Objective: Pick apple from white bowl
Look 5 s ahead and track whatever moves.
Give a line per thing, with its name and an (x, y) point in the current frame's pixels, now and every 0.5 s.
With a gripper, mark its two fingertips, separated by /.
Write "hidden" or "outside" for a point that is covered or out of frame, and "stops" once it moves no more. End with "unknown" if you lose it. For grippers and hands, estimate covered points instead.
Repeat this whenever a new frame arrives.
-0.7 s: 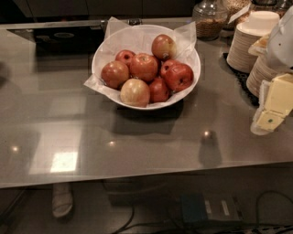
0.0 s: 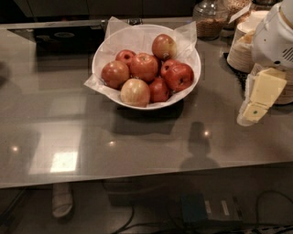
robot gripper: (242, 123)/(231, 48) (225, 116)/(213, 44) (209, 110)/(195, 39) (194, 102)/(181, 34) (185, 93)/(174, 29) (176, 85)/(168, 27) (167, 78)/(160, 32) (158, 70)/(152, 37) (151, 70)/(144, 39) (146, 72)/(138, 41) (146, 75)/(138, 45)

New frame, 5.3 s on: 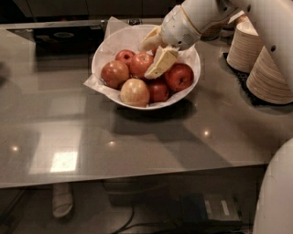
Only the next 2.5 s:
red apple: (143, 66) (143, 66) (143, 65) (143, 64) (143, 64) (153, 49)
robot gripper: (146, 76)/(139, 49) (145, 80)/(138, 53) (142, 81)/(135, 56) (140, 81)/(133, 57) (140, 81)/(133, 56) (149, 67)/(144, 40)

